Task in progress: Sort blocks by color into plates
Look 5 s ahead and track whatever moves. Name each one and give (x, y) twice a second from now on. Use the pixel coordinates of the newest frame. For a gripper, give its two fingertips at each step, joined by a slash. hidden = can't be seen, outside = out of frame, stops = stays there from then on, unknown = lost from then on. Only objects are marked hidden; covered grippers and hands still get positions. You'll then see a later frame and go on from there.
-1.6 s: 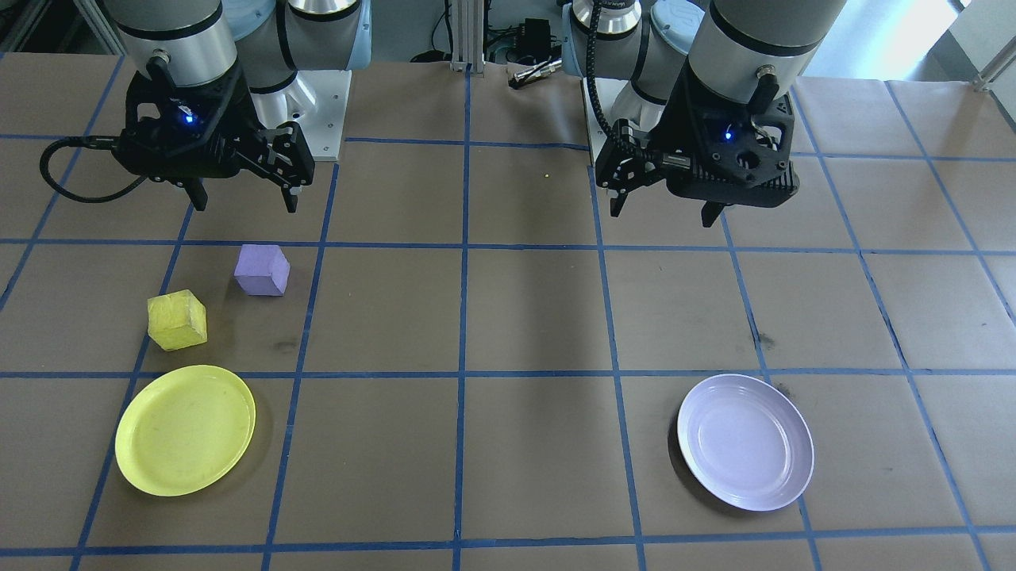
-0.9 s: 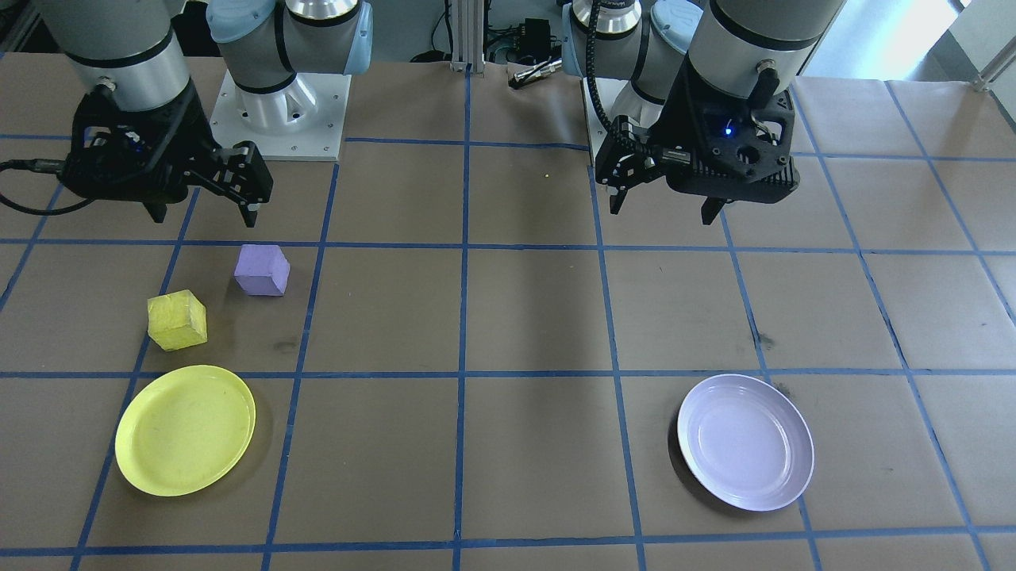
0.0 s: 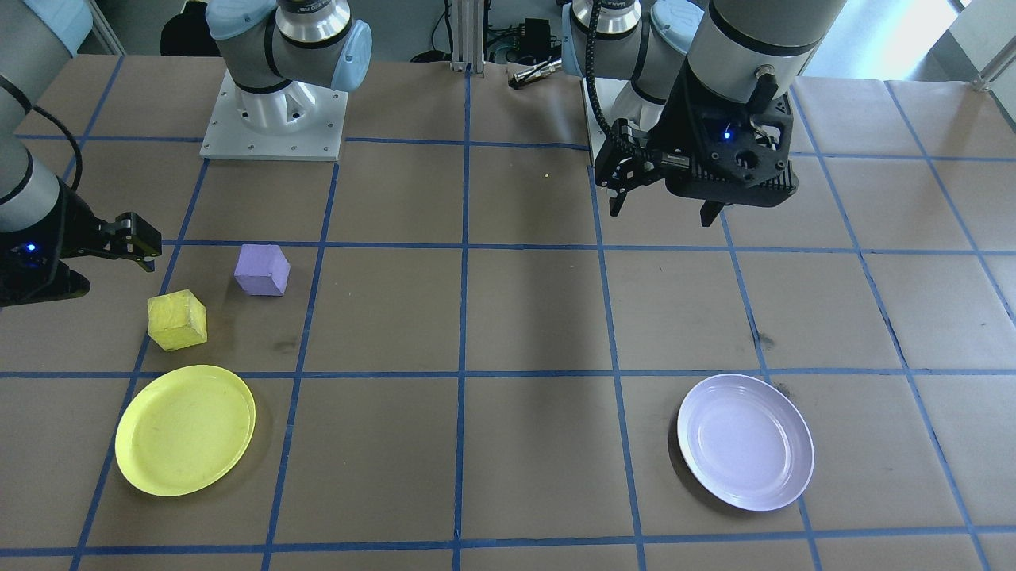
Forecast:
yellow block: (178, 320) (178, 320) (178, 320) (170, 323) (163, 325) (159, 352) (155, 385) (155, 414) (174, 416) (190, 417) (190, 417)
left gripper: (76, 289)/(152, 266) (108, 315)/(172, 279) (138, 341)/(190, 291) (142, 349)/(188, 306) (145, 357)/(186, 321) (140, 381)/(184, 347) (133, 408)/(181, 375) (129, 431)/(181, 399) (141, 431)/(196, 392) (154, 423)/(212, 377) (171, 375)/(237, 318)

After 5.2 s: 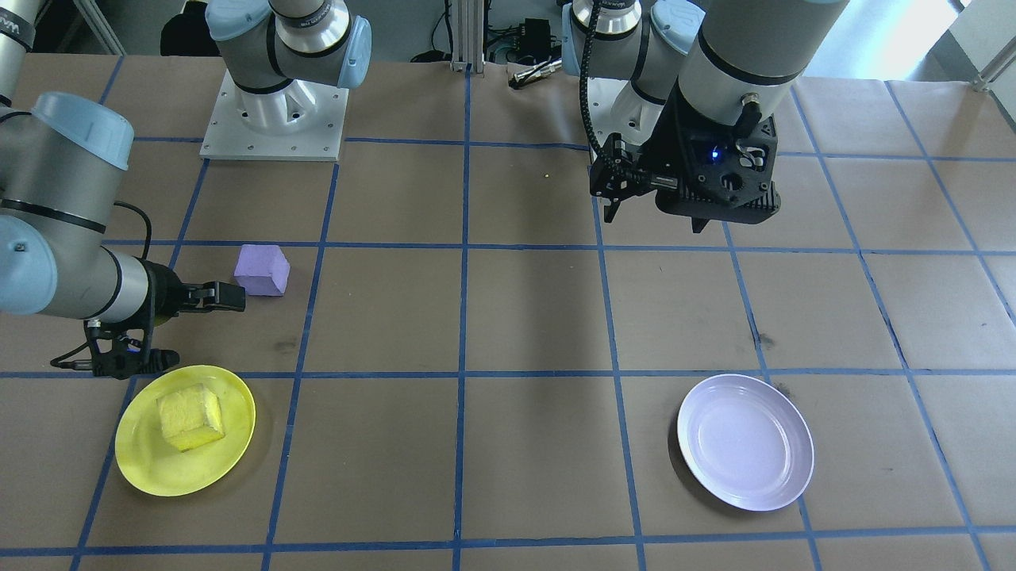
purple block: (262, 270) (262, 270) (264, 270) (268, 271) (293, 276) (318, 280) (391, 291) (471, 304) (540, 316) (545, 326) (546, 330)
left gripper: (176, 360)/(244, 300) (216, 337)/(272, 275) (233, 326)/(281, 266) (244, 319)/(287, 262) (261, 314)/(313, 260) (278, 310)/(339, 259) (360, 316)/(414, 270) (453, 323)/(497, 284) (527, 330)/(566, 296) (496, 329)/(550, 301) (402, 328)/(457, 309)
right gripper: (608, 222)/(697, 232) (612, 222)/(702, 232) (613, 222)/(703, 232) (613, 222)/(702, 232) (622, 223)/(712, 232) (631, 224)/(721, 233) (632, 222)/(723, 231) (633, 219)/(723, 229) (634, 217)/(725, 226) (641, 212)/(731, 221) (643, 213)/(733, 221)

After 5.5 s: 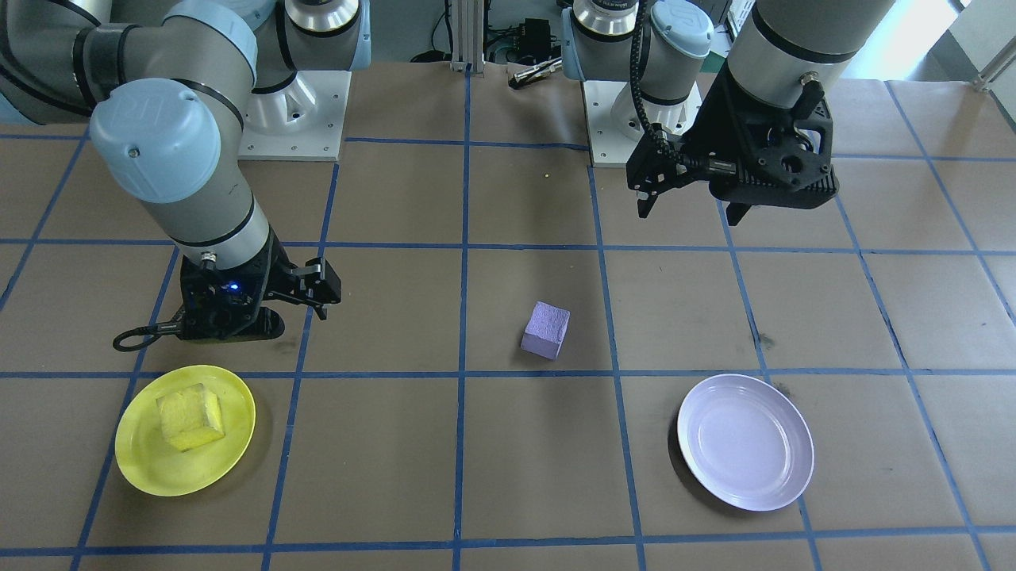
left gripper: (273, 328)/(324, 317) (259, 318)/(309, 308) (248, 311)/(298, 302) (238, 301)/(295, 294) (212, 265)/(288, 259) (189, 231)/(283, 226) (193, 224)/(286, 219) stops
right gripper: (643, 217)/(732, 225) (641, 215)/(730, 223) (636, 218)/(724, 227) (613, 240)/(697, 251) (571, 274)/(646, 291) (533, 305)/(599, 327) (524, 314)/(586, 334) (516, 322)/(574, 340) stops

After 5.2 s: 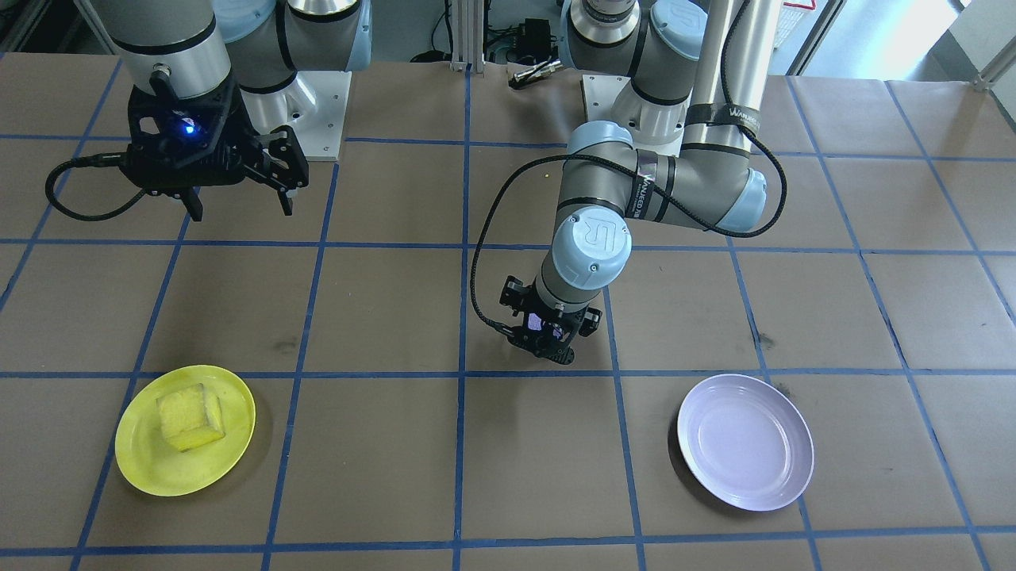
purple block: (546, 330) (577, 327) (629, 343) (700, 376) (765, 407) (764, 420) (764, 433) (760, 432) stops
right gripper: (522, 327)/(568, 344) (554, 322)/(601, 341) (608, 333)/(653, 358) (683, 358)/(724, 392) (752, 382)/(789, 425) (751, 395)/(791, 441) (749, 409)/(793, 458) (743, 411)/(796, 461) (736, 411)/(798, 461) (709, 411)/(779, 459) (683, 361)/(758, 396)

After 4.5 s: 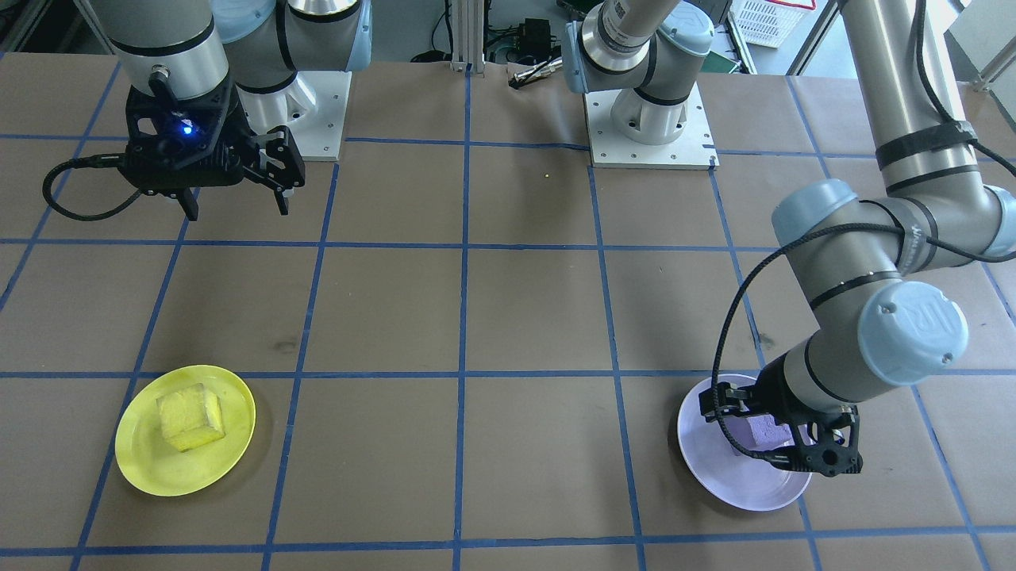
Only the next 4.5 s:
right gripper: (706, 411)/(778, 458) (681, 357)/(756, 391) (655, 303)/(735, 323) (630, 253)/(714, 259) (630, 260)/(711, 263) (631, 262)/(711, 265) (633, 255)/(717, 259) stops

